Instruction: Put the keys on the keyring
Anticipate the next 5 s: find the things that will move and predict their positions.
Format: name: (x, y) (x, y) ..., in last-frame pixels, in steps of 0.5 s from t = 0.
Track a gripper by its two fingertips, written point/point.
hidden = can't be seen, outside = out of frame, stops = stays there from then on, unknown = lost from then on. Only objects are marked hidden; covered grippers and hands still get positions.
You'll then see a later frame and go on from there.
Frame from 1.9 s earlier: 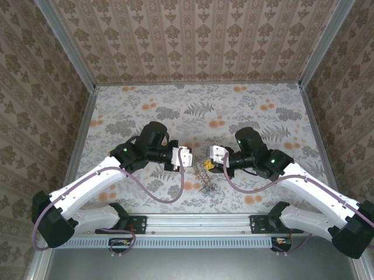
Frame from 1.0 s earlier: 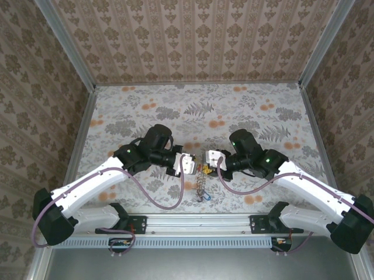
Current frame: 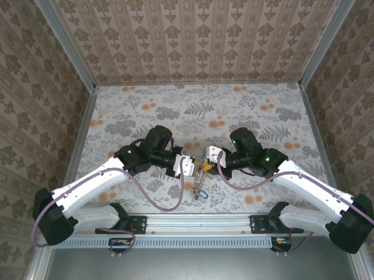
metal keyring with tagged keys: (199, 179) (202, 176) (205, 172) (200, 171) (201, 169) (199, 169) (198, 170) stops
robot's left gripper: (197, 167)/(197, 167) (197, 167)/(197, 167) (198, 164)/(198, 166) (198, 158)/(198, 165) (195, 153)/(196, 160) (197, 153)/(197, 160) (197, 158)/(197, 158) (194, 162)/(194, 162) (195, 162)/(195, 162) (193, 161)/(193, 161) (195, 157)/(195, 159)
robot's right gripper: (203, 168)/(203, 167) (204, 163)/(204, 162) (203, 161)/(203, 161) (202, 157)/(202, 157) (202, 156)/(202, 156) (201, 157)/(201, 157) (202, 158)/(202, 157) (206, 164)/(206, 156) (199, 166)/(200, 162) (198, 162)/(198, 162) (197, 159)/(198, 159)

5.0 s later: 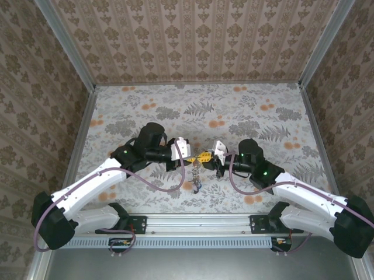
robot's left gripper: (195, 157)/(195, 159) (196, 160)/(196, 160) (192, 162)/(192, 162) (192, 163)/(192, 163) (191, 162)/(191, 162) (190, 157)/(190, 164) (192, 161)/(192, 161) (190, 163)/(190, 163) (190, 164)/(190, 164) (190, 164)/(190, 165) (190, 160)/(190, 163)
robot's right gripper: (197, 159)/(198, 159) (198, 161)/(199, 159) (198, 167)/(199, 158) (194, 167)/(195, 163) (193, 164)/(193, 164) (193, 163)/(193, 162) (194, 161)/(195, 161) (196, 165)/(197, 157) (193, 166)/(194, 162) (192, 165)/(192, 165) (194, 162)/(194, 162)

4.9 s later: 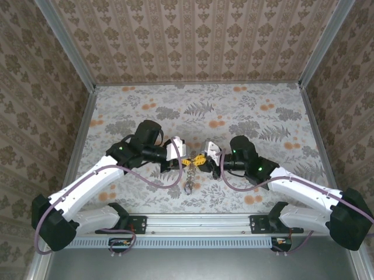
robot's left gripper: (190, 160)/(190, 163) (191, 159)/(191, 162) (192, 160)/(192, 160) (188, 164)/(188, 164) (188, 164)/(188, 164) (189, 164)/(189, 164) (190, 160)/(190, 164) (191, 161)/(191, 161) (192, 157)/(192, 164) (184, 151)/(185, 159) (191, 153)/(191, 161)
robot's right gripper: (193, 162)/(194, 162) (194, 160)/(194, 160) (195, 160)/(195, 160) (197, 165)/(198, 156) (194, 166)/(194, 158) (191, 164)/(191, 164) (193, 161)/(193, 160) (195, 157)/(195, 156) stops

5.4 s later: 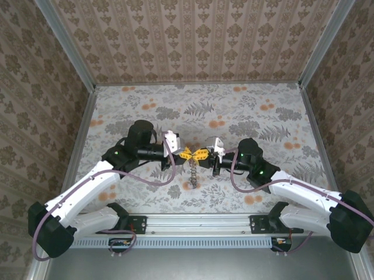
robot's left gripper: (191, 155)/(191, 157) (189, 159)/(189, 159) (188, 161)/(188, 161) (189, 161)/(189, 161) (189, 156)/(189, 158) (190, 154)/(190, 156) (187, 160)/(187, 160) (187, 161)/(187, 161) (187, 161)/(187, 161) (185, 161)/(185, 163) (186, 157)/(186, 160)
robot's right gripper: (192, 157)/(193, 156) (194, 163)/(195, 154) (193, 164)/(193, 159) (190, 161)/(190, 161) (191, 158)/(191, 158) (192, 154)/(193, 154) (195, 162)/(196, 152) (194, 165)/(194, 159) (191, 164)/(191, 159) (188, 162)/(188, 161) (188, 157)/(188, 157)

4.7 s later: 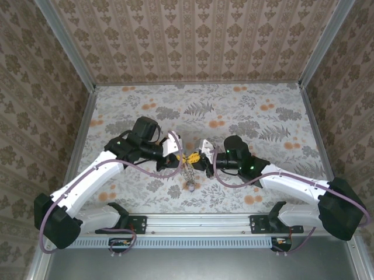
robot's left gripper: (185, 160)/(185, 162) (187, 157)/(187, 159) (183, 162)/(183, 162) (184, 160)/(184, 160) (186, 162)/(186, 162) (184, 159)/(184, 163) (178, 152)/(179, 160) (177, 152)/(178, 157) (177, 155)/(179, 164) (182, 154)/(184, 163) (185, 160)/(185, 161)
robot's right gripper: (187, 161)/(187, 160) (188, 157)/(188, 156) (187, 160)/(188, 152) (189, 165)/(189, 157) (188, 164)/(188, 160) (187, 158)/(187, 158) (186, 153)/(186, 152) stops

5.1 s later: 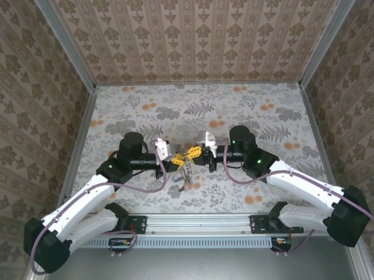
metal keyring with tagged keys: (185, 169) (189, 170) (186, 172) (188, 169) (190, 166) (191, 167) (184, 173) (183, 175) (181, 177) (180, 176) (179, 172)
robot's left gripper: (184, 161)/(184, 162) (182, 161)/(182, 161) (181, 164)/(181, 164) (181, 163)/(181, 164) (183, 162)/(183, 163) (183, 162)/(183, 162) (181, 165)/(181, 166) (179, 166)/(179, 167) (177, 165)/(177, 166) (176, 165)/(176, 165) (175, 159)/(175, 159)
robot's right gripper: (187, 155)/(187, 155) (188, 160)/(188, 160) (187, 161)/(187, 161) (186, 159)/(186, 159) (190, 154)/(190, 154) (188, 156)/(188, 156) (186, 162)/(186, 162) (185, 164)/(185, 164) (185, 167)/(185, 166) (183, 166)/(183, 166) (187, 166)/(189, 159)

